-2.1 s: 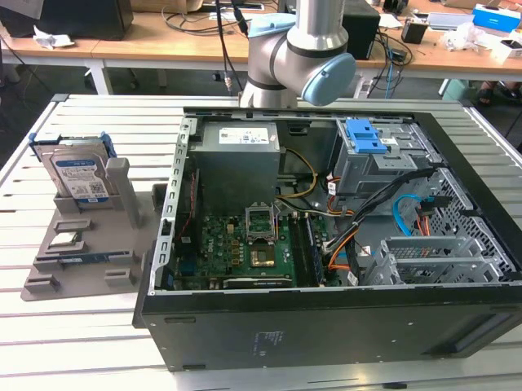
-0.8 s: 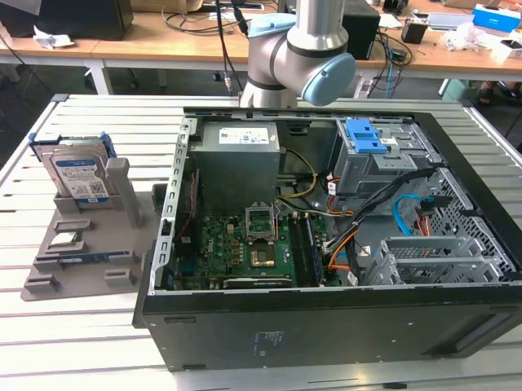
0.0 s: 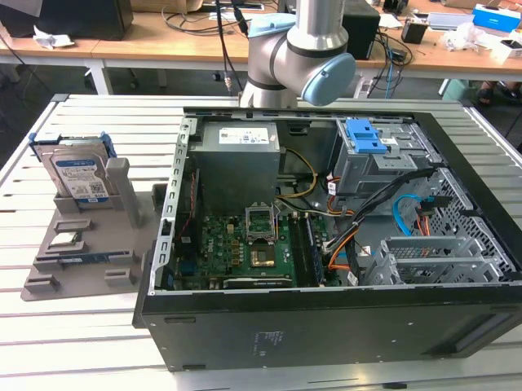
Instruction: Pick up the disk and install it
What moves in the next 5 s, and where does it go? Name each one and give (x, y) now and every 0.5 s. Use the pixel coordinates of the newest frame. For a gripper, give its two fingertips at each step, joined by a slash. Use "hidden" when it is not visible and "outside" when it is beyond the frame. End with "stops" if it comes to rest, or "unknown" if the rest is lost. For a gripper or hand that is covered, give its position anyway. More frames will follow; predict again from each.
black two-finger gripper: outside (0, 103)/(2, 86) (0, 103)/(3, 86) (0, 103)/(5, 86) (0, 105)/(9, 84) (0, 107)/(13, 84) (0, 111)/(16, 87) (2, 114)/(21, 90) (5, 117)/(27, 92) (8, 119)/(30, 94) (11, 120)/(33, 95)

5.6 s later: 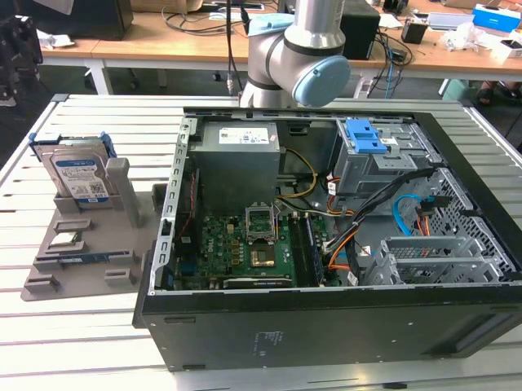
black two-finger gripper: (15, 122)/(36, 97) (20, 126)/(40, 102) (27, 132)/(45, 109) (35, 139)/(51, 117) (44, 149)/(59, 131) (53, 157)/(67, 143) (59, 163)/(71, 148) (63, 166)/(72, 152) (64, 167)/(72, 154) stops

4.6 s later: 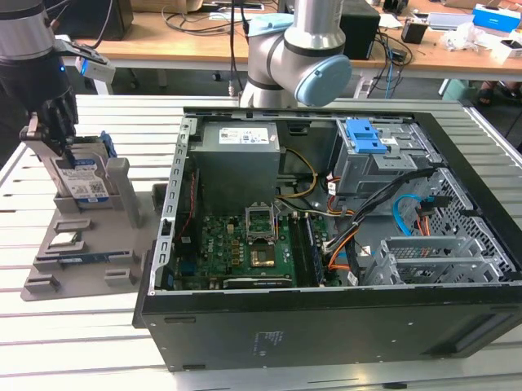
hard disk in blue caddy: (81, 173) (81, 172) (81, 172) (81, 172) (80, 169) (79, 165) (77, 162) (76, 158) (74, 153) (72, 149) (70, 144)
black two-finger gripper: (66, 168)/(72, 157) (66, 168)/(72, 157) (66, 168)/(72, 157) (66, 168)/(72, 157) (65, 165)/(71, 155) (63, 161)/(69, 151) (62, 157)/(67, 147) (60, 153)/(66, 142) (58, 148)/(64, 137) (55, 143)/(62, 133) (53, 138)/(59, 127)

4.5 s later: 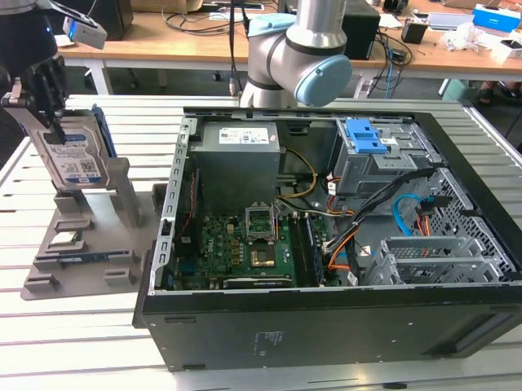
hard disk in blue caddy: (72, 149) (70, 144) (66, 137) (64, 132) (61, 126) (58, 120) (55, 113) (52, 105) (50, 97) (47, 90) (45, 84)
black two-finger gripper: (55, 143)/(62, 133) (53, 138)/(59, 127) (49, 130)/(56, 120) (47, 125)/(53, 114) (43, 118)/(50, 107) (40, 111)/(47, 101) (36, 103)/(44, 93) (32, 95)/(40, 84) (28, 87)/(36, 76) (24, 78)/(33, 68) (21, 72)/(29, 61)

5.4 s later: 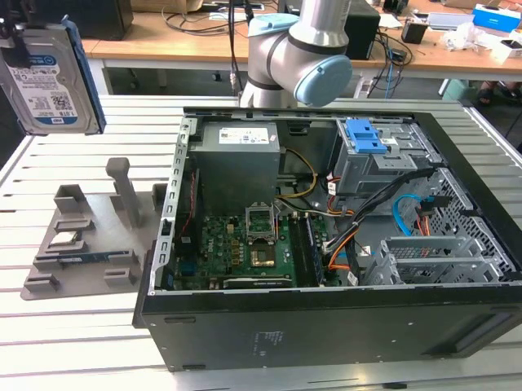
hard disk in blue caddy: (43, 79) (40, 71) (37, 63) (34, 53) (30, 42) (27, 32) (24, 23) (22, 17) (32, 15) (48, 15) (65, 15)
black two-finger gripper: (19, 67)/(27, 56) (15, 58)/(23, 48) (10, 49)/(19, 38) (6, 37)/(15, 28) (2, 25)/(9, 15) outside outside outside outside outside outside

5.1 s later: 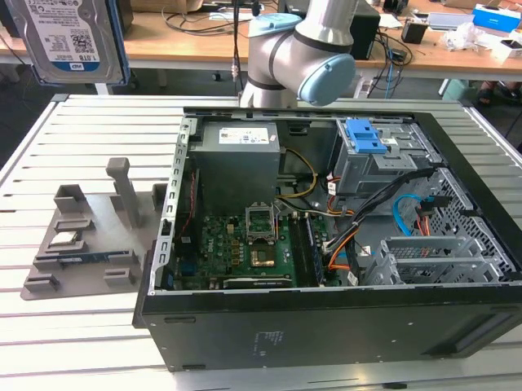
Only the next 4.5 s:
hard disk in blue caddy: (69, 15) (81, 15) (97, 15) (116, 15) (134, 15) (153, 15) (172, 15) (190, 15) (209, 15) (226, 15)

